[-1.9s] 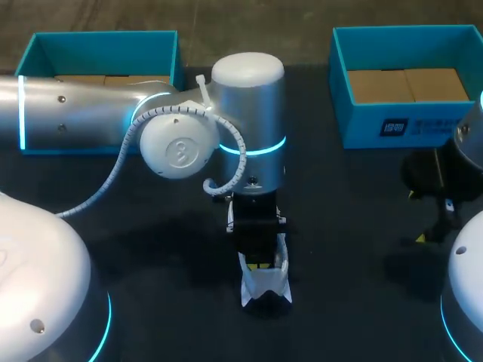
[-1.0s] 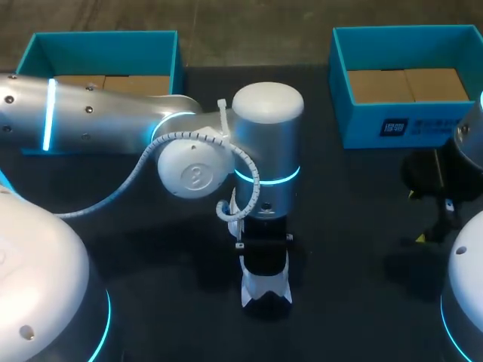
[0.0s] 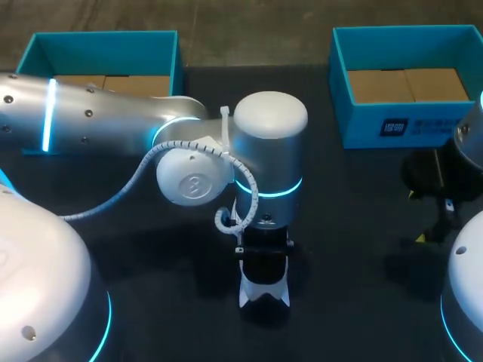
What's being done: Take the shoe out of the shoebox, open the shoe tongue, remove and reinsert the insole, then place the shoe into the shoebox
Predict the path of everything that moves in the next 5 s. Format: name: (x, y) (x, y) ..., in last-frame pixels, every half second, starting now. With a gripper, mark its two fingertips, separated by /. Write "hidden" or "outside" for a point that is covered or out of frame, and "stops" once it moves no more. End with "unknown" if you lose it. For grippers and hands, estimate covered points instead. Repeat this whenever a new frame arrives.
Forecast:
robot's left gripper: (263, 283)/(262, 283) (256, 279)/(255, 279) (256, 282)/(256, 282) (261, 271)/(260, 271) (260, 260)/(259, 260) (261, 253)/(260, 253) (280, 252)/(249, 254) (277, 244)/(235, 249) (277, 237)/(235, 242) (285, 235)/(241, 238) (283, 240)/(241, 242)

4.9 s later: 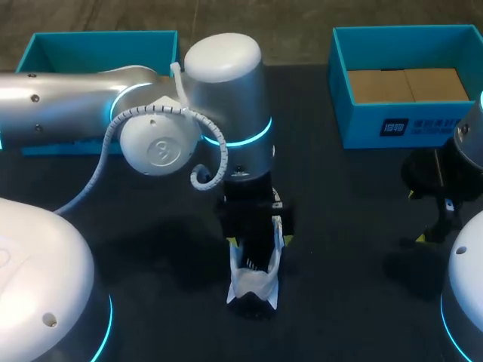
robot's left gripper: (283, 241)/(239, 243) (283, 240)/(239, 241) (267, 249)/(247, 249) (268, 251)/(243, 251) (270, 238)/(230, 241) (273, 225)/(231, 226) (278, 227)/(235, 223) (263, 212)/(221, 207) (260, 188)/(226, 184) (261, 193)/(249, 191) (253, 222)/(240, 219)

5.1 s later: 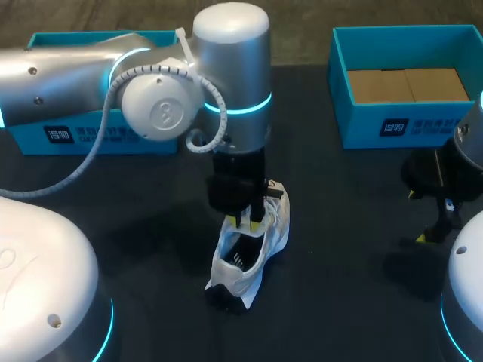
robot's left gripper: (252, 228)/(239, 225) (253, 226)/(241, 223) (256, 240)/(243, 236) (249, 229)/(230, 228) (246, 236)/(200, 247) (246, 244)/(204, 264) (239, 252)/(209, 284) (236, 260)/(211, 294) (240, 269)/(217, 304) (238, 273)/(216, 308) (230, 285)/(216, 308)

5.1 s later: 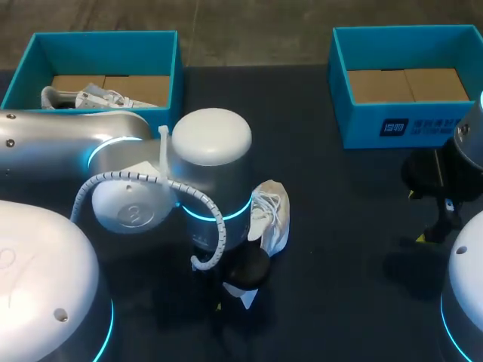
white sneaker: (251, 245) (253, 236) (227, 210) (194, 162) (162, 113) (129, 64) (83, 44) (38, 24) (20, 14) (22, 11) (23, 9)
robot's left gripper: (228, 287)/(217, 305) (222, 287)/(218, 293) (197, 261)/(193, 267) (153, 198)/(149, 204) (108, 129)/(105, 135) (95, 121)/(92, 127) (30, 85)/(27, 91) outside outside outside outside

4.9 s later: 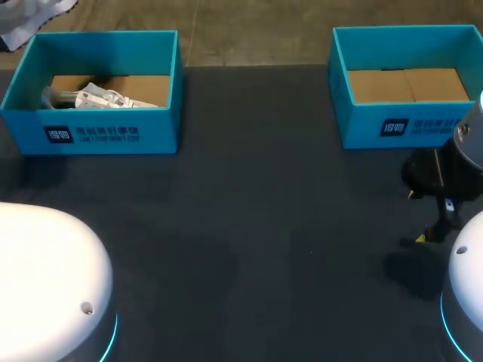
white sneaker: (23, 9) (24, 11) (34, 17) (45, 29) (59, 36) (70, 39) (76, 36) (82, 38) (91, 47) (95, 57) (100, 62)
robot's left gripper: outside outside outside outside outside (7, 40)/outside (15, 31)/(8, 30) (26, 36)/(19, 35) (35, 46)/(28, 45) (39, 54)/(32, 53) (44, 62)/(38, 61)

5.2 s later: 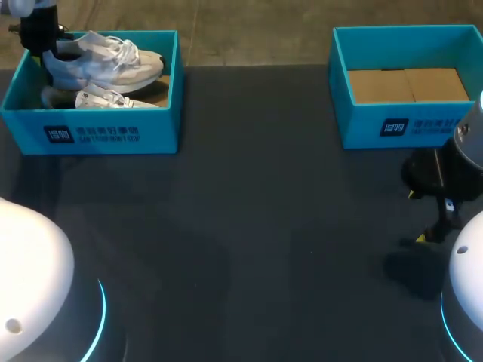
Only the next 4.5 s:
white sneaker: (102, 64) (110, 72) (112, 76) stops
robot's left gripper: (48, 64)/(42, 63) (58, 70)/(52, 69) (61, 76)/(55, 75) (62, 78)/(57, 78) (74, 75)/(48, 73) (80, 55)/(46, 54) (68, 49)/(32, 49) (58, 65)/(20, 66) (48, 81)/(10, 81) (50, 85)/(13, 85)

